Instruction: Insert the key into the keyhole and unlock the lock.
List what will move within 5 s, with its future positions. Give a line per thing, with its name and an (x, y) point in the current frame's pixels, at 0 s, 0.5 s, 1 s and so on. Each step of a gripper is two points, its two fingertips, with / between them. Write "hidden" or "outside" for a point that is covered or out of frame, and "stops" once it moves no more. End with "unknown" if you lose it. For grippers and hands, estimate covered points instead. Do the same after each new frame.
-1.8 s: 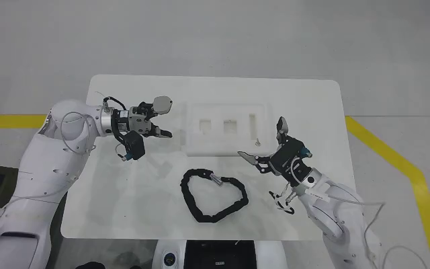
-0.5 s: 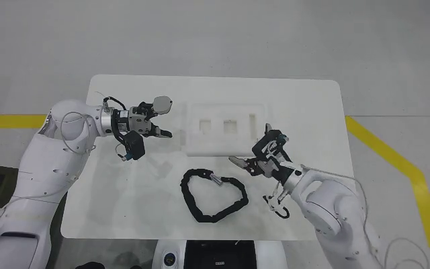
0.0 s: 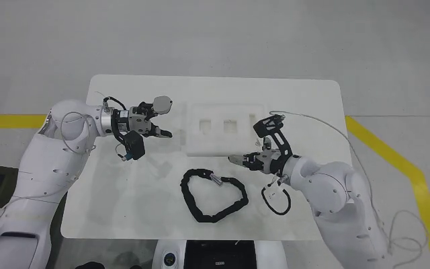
small metal key: (257, 142) (257, 142) hidden hidden hidden hidden hidden (251, 136) (236, 141) (248, 145) (259, 147)
robot's right gripper: (227, 160)/(259, 144) (228, 152)/(259, 142) (232, 145)/(264, 138) (241, 146)/(258, 143) (249, 145)/(260, 143) (254, 142)/(257, 141) (256, 140)/(256, 140) (254, 135)/(254, 134) (231, 140)/(231, 140) (249, 148)/(249, 147) (263, 147)/(263, 146)

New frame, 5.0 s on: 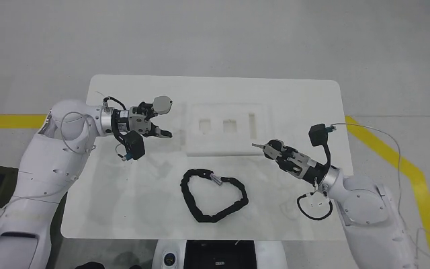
robot's left gripper: (171, 102)/(171, 137) (196, 132)/(183, 163) (221, 175)/(197, 197) (222, 160)/(199, 196) (222, 159)/(200, 197) (225, 168)/(202, 206) (224, 165)/(204, 202) (223, 161)/(204, 198) (222, 165)/(207, 195) (222, 168)/(208, 194) (221, 171)/(211, 190)

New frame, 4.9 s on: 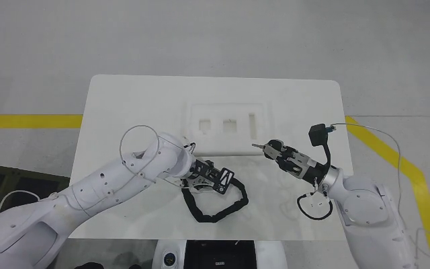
small metal key: (259, 147) (259, 147) (259, 147) (255, 149) (235, 162) (220, 166) (217, 159) (219, 159) (219, 159) (223, 158) (241, 154)
black chain lock: (214, 194) (214, 194) (214, 193) (214, 191) (212, 184) (211, 180) (211, 180) (211, 180) (211, 180) (210, 180) (210, 183)
robot's left gripper: (220, 171)/(210, 190) (220, 174)/(214, 186) (221, 175)/(219, 179) (222, 165)/(221, 169) (216, 158)/(216, 163) (215, 153)/(215, 157) (215, 153)/(215, 158) (215, 153)/(215, 158) (213, 152)/(214, 157) (214, 153)/(214, 157) (210, 163)/(209, 168)
robot's right gripper: (263, 147)/(263, 146) (263, 147)/(263, 146) (263, 147)/(263, 146) (262, 147)/(262, 146) (235, 166)/(236, 165) (224, 167)/(224, 166) (223, 162)/(223, 161) (222, 160)/(222, 160) (221, 160)/(221, 160) (221, 158)/(222, 158) (244, 153)/(244, 153)

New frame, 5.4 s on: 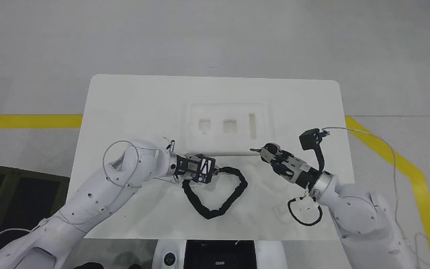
small metal key: (257, 151) (256, 150) (255, 150) (251, 152) (247, 154) (241, 157) (232, 161) (225, 164) (224, 163) (222, 162) (220, 161)
black chain lock: (214, 190) (215, 191) (215, 191) (215, 190) (216, 189) (215, 187) (212, 184) (210, 181) stops
robot's left gripper: (217, 168)/(216, 172) (220, 165)/(217, 177) (215, 163)/(213, 176) (212, 163)/(210, 177) (213, 167)/(212, 170) (216, 157)/(216, 161) (211, 158)/(211, 161) stops
robot's right gripper: (259, 150)/(259, 150) (257, 150)/(258, 149) (257, 149)/(257, 149) (256, 149)/(256, 149) (255, 150)/(255, 150) (243, 156)/(243, 156) (234, 162)/(234, 162) (226, 162)/(226, 162) (225, 160)/(226, 160) stops

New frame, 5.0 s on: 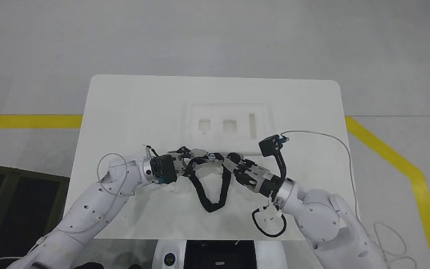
robot's right gripper: (222, 160)/(223, 159) (221, 159)/(222, 158) (221, 156)/(221, 156) (221, 154)/(221, 154) (220, 154)/(220, 154) (220, 156)/(220, 156) (217, 163)/(217, 163) (213, 167)/(214, 166) (211, 169)/(212, 169) (210, 168)/(210, 168) (205, 168)/(210, 165)

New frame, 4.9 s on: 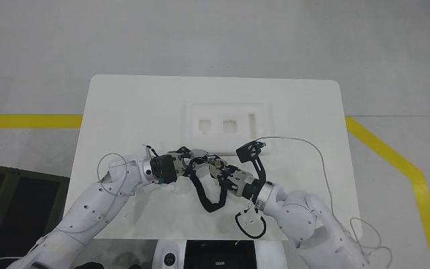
robot's right gripper: (207, 167)/(208, 166) (200, 178)/(224, 160) (221, 176)/(236, 160) (235, 166)/(235, 166) (225, 161)/(225, 160) (222, 159)/(223, 158) (217, 159)/(217, 158) (225, 154)/(225, 154) (219, 156)/(219, 155) (217, 156)/(217, 156) (220, 154)/(220, 153)

